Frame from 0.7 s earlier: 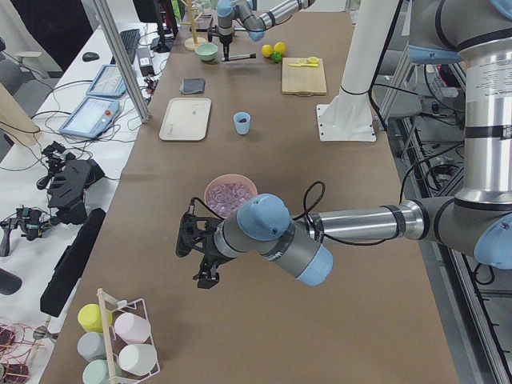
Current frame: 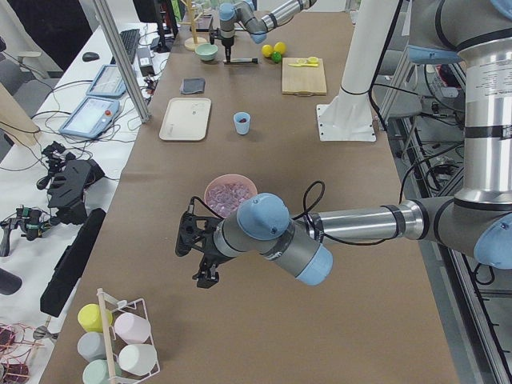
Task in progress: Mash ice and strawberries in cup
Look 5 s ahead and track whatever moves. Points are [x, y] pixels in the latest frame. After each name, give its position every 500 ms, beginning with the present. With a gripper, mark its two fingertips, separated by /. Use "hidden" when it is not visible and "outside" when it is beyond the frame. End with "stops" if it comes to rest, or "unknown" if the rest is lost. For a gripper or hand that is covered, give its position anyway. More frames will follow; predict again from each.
robot's left gripper: [196, 277]/[201, 243] [199, 279]/[204, 245] [202, 286]/[206, 251] [208, 301]/[209, 266] [210, 306]/[211, 270] [209, 305]/[211, 269] [208, 304]/[211, 268] [208, 275]/[212, 243] [209, 256]/[214, 227] [210, 262]/[216, 233] [207, 267]/[215, 239]
robot's right gripper: [229, 64]/[228, 60] [228, 65]/[228, 55] [224, 51]/[223, 42] [230, 31]/[229, 23] [236, 17]/[236, 10] [240, 7]/outside [249, 7]/outside [260, 7]/[261, 0] stops

